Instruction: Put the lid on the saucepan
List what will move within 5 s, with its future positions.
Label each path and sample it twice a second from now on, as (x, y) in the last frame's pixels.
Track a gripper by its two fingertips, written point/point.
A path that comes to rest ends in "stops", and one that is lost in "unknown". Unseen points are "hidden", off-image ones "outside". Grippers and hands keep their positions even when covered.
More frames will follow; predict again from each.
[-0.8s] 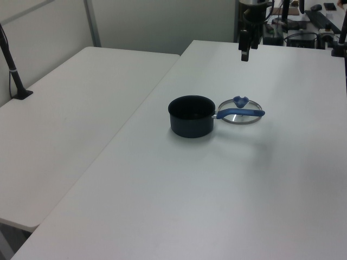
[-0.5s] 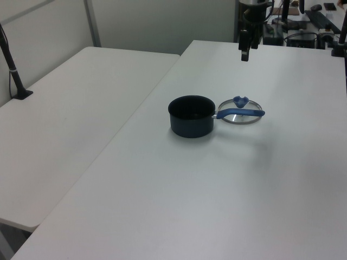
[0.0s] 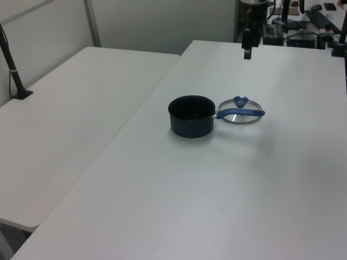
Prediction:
glass lid with blue knob: (240, 110) (240, 110) (240, 110) (239, 110) (237, 110) (237, 111) (236, 105) (225, 86) (200, 91) (189, 100) (193, 105)
gripper: (255, 48)/(247, 59) (262, 60)/(259, 71) (251, 88)/(248, 100) (245, 93)/(241, 104) (243, 94)/(239, 105) (241, 101)/(236, 111) (236, 102)/(233, 108) (227, 82)/(224, 88) (198, 86)/(193, 91) (190, 97)/(184, 103) (195, 100)/(189, 107)

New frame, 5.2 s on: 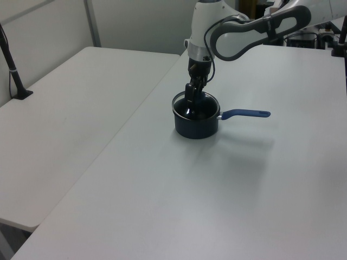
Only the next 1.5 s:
gripper: (196, 101)/(191, 107) (198, 97)/(192, 103) (201, 99)/(193, 107) (203, 91)/(192, 101)

